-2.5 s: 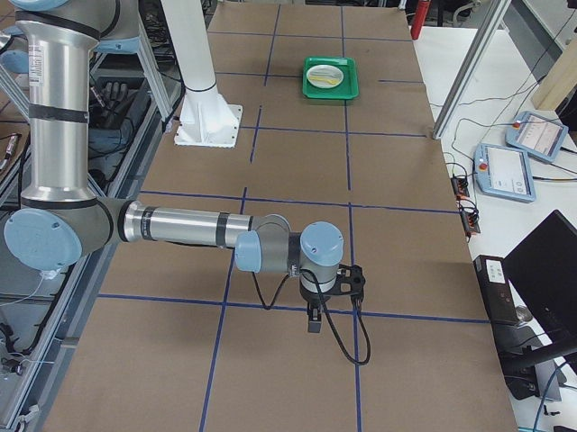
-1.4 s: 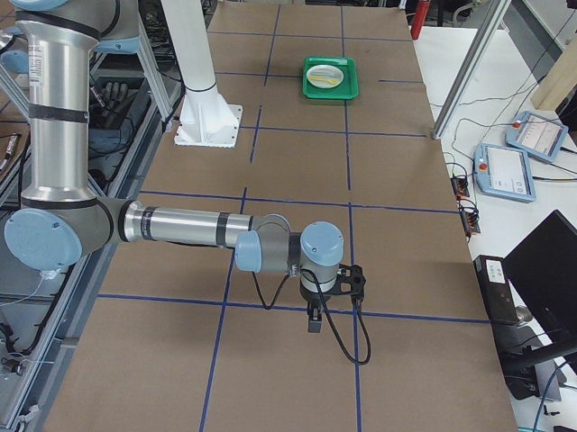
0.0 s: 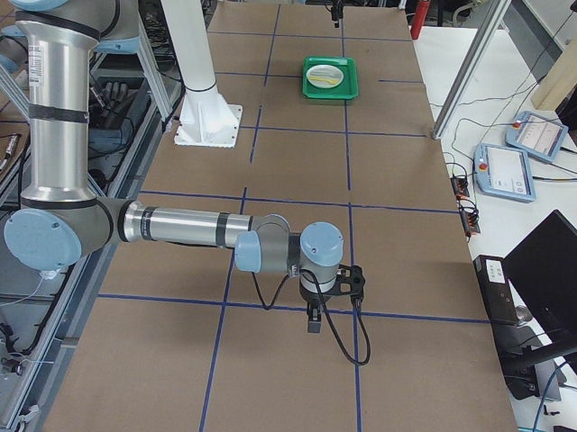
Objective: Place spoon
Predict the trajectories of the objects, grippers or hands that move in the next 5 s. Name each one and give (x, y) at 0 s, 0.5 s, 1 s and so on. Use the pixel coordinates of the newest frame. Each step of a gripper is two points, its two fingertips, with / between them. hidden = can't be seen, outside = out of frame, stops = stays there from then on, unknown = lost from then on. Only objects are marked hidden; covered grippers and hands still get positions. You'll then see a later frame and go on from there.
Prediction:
robot's left gripper: (338, 22)/(334, 30) (336, 51)/(333, 60) (327, 69)/(323, 78) (323, 76)/(321, 81) (321, 79)/(319, 84) (320, 80)/(318, 85) (320, 82)/(319, 85) (320, 82)/(318, 85) (319, 82)/(318, 84) (317, 82)/(316, 84) (321, 77)/(320, 79)

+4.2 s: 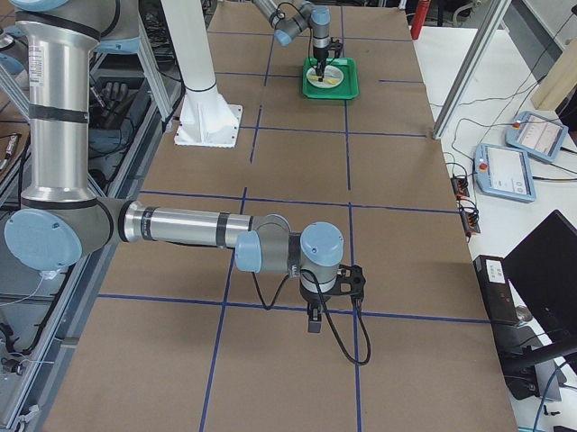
yellow plastic spoon: (325, 79) (329, 75) (334, 71) (335, 77) (333, 84) (331, 88) (329, 92) stops
robot's left gripper: (319, 82)/(318, 84) (316, 82)/(315, 83) (326, 74)/(325, 76) (331, 78)/(331, 80) (323, 91)/(323, 92) (320, 92)/(321, 95) (323, 86)/(324, 91) (335, 58)/(336, 68) (344, 17)/(340, 27) outside/(324, 1) outside

